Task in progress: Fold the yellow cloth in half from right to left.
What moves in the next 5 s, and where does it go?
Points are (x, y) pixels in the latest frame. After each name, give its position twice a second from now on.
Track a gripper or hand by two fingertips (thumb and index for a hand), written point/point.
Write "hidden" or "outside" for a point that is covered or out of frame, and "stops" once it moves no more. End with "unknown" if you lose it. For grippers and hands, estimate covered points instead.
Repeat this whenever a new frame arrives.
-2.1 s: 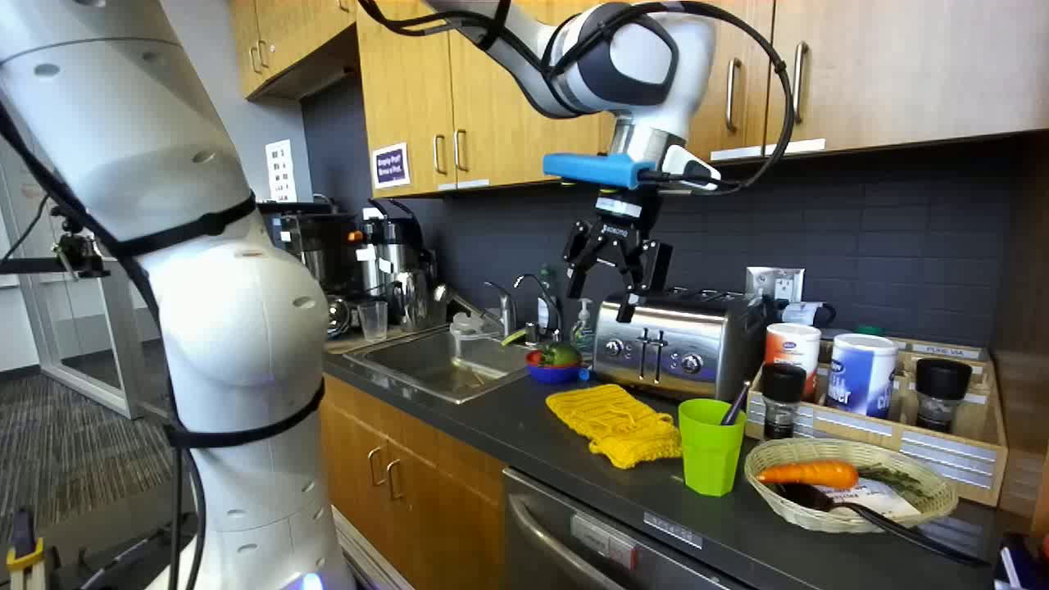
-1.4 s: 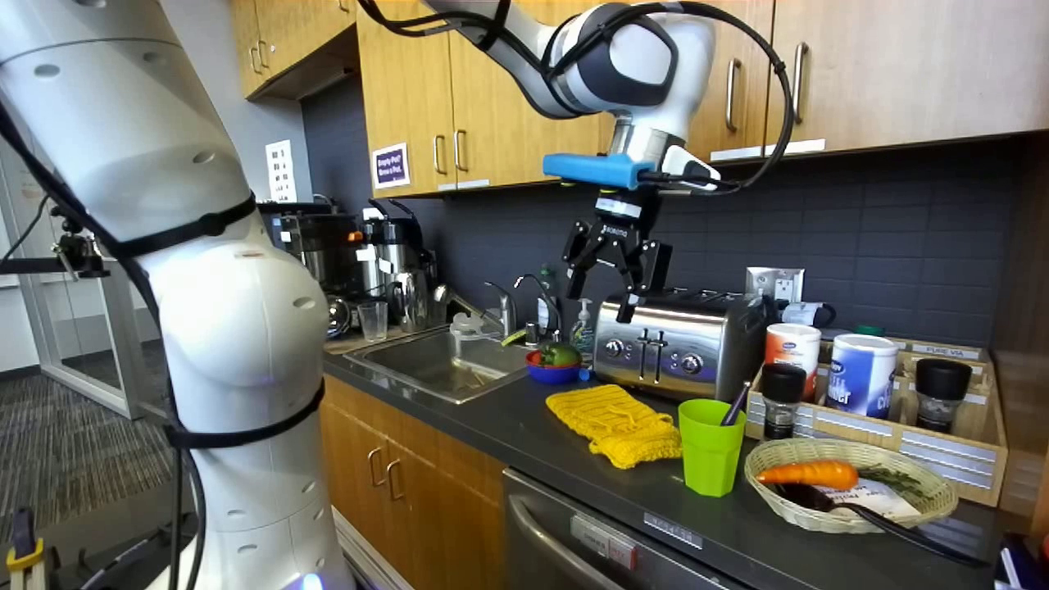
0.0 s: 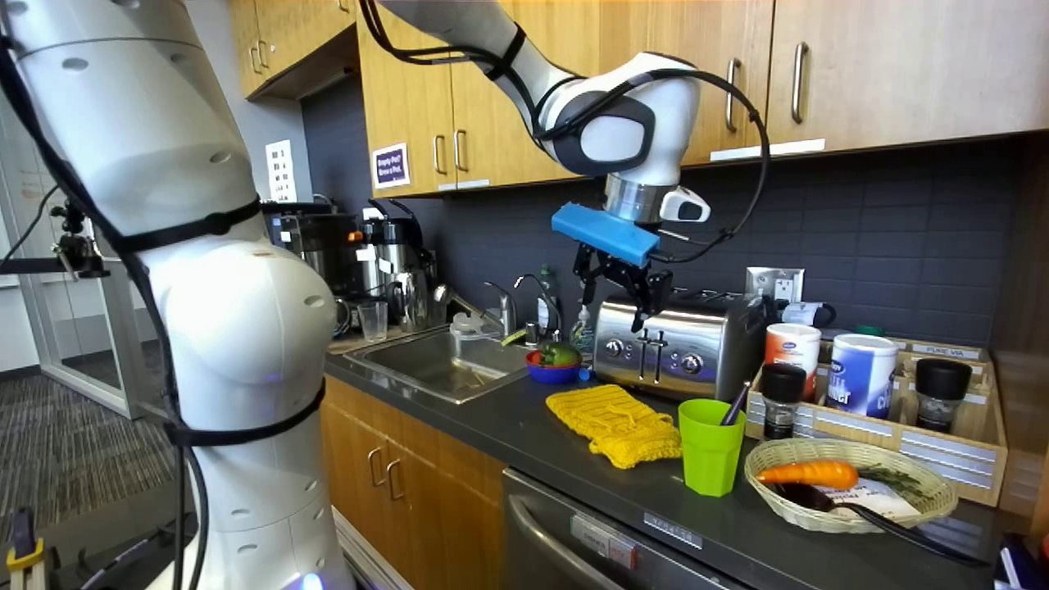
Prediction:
gripper: (634, 330)/(589, 306) (648, 329)/(604, 309) (633, 336)/(595, 316) (633, 360)/(598, 341) (628, 384)/(598, 363) (623, 401)/(597, 378) (633, 418)/(607, 393) (645, 423)/(620, 396) (655, 435)/(630, 407) (657, 448)/(632, 419) (660, 458)/(636, 427)

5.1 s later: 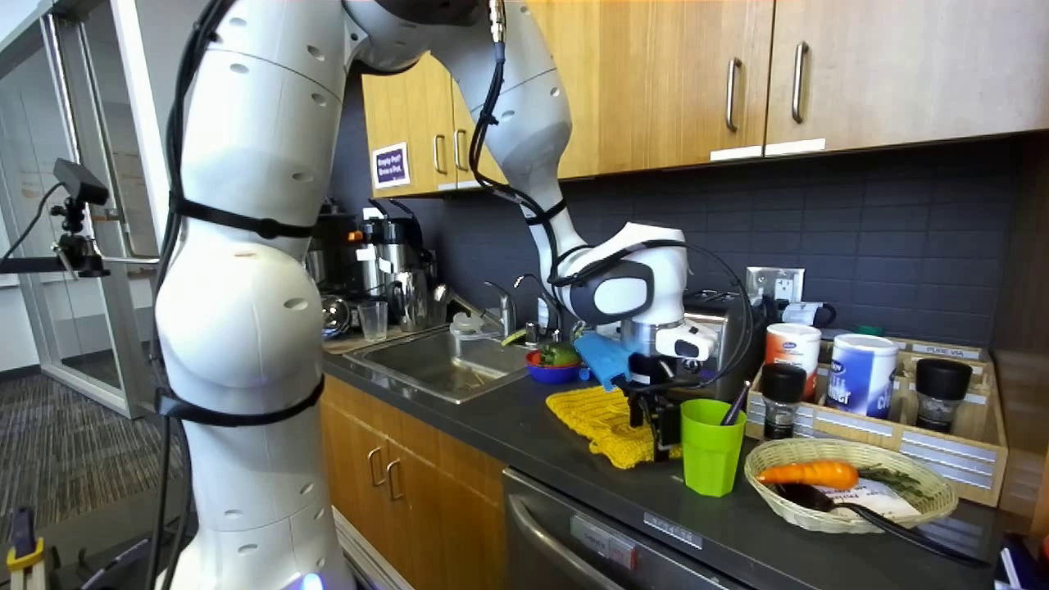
yellow knitted cloth: (615, 424) (615, 424) (619, 422) (624, 419) (628, 406) (615, 397) (603, 397) (599, 400) (594, 404) stops
clear plastic cup: (374, 320) (374, 320) (374, 320) (374, 320) (374, 320) (374, 320) (374, 320) (373, 318) (398, 316) (435, 321) (436, 326)
human hand on the left: outside outside outside outside outside outside (229, 306)/(237, 320) (364, 303)/(379, 316) (393, 304)/(404, 315) (434, 306)/(443, 315) (436, 309)/(446, 319)
human hand on the right: outside outside outside outside outside outside outside (343, 255)/(354, 261) (475, 281)/(494, 281) (493, 285)/(510, 288) outside
gripper: (660, 459)/(636, 427) (657, 458)/(642, 439) (653, 449)/(651, 446) (671, 420)/(669, 419) (653, 375)/(650, 374) (613, 360)/(610, 359) (596, 360)/(593, 359) (586, 364)/(583, 364) (576, 370)/(573, 369) (571, 385)/(569, 384) (571, 391)/(558, 388)

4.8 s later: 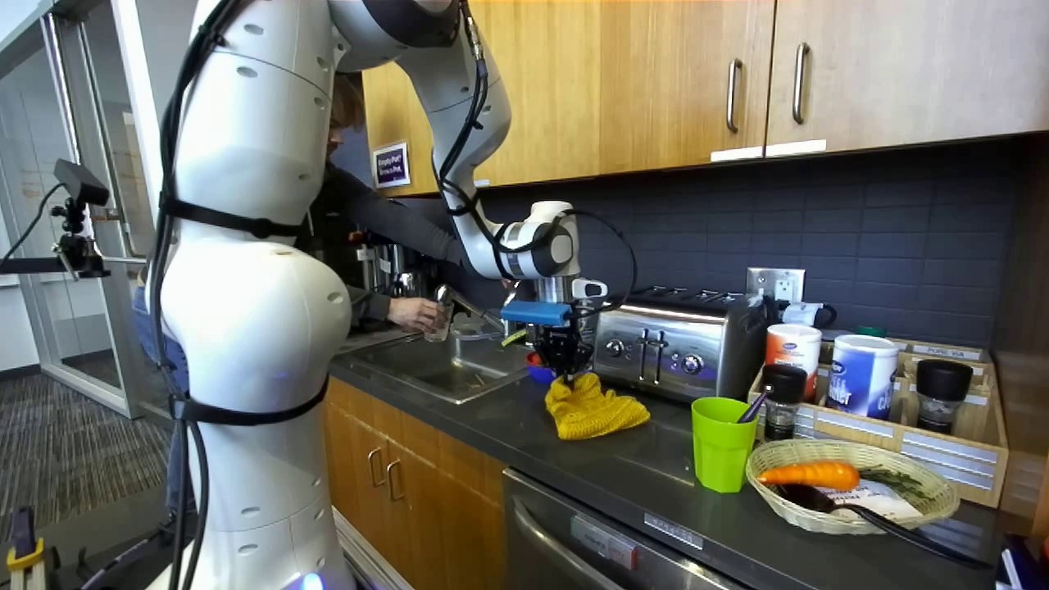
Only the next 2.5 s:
clear plastic cup: (438, 321) (434, 330) (430, 333) (426, 337) (422, 341) (420, 343)
human hand on the left: (438, 305)/(446, 316) (435, 312)/(444, 322) (432, 316)/(439, 327) (429, 320)/(434, 332) (426, 324)/(429, 337) (425, 326)/(426, 339)
gripper: (569, 389)/(563, 388) (578, 389)/(554, 383) (585, 377)/(550, 369) (588, 350)/(555, 340) (591, 337)/(556, 321) (586, 333)/(550, 312)

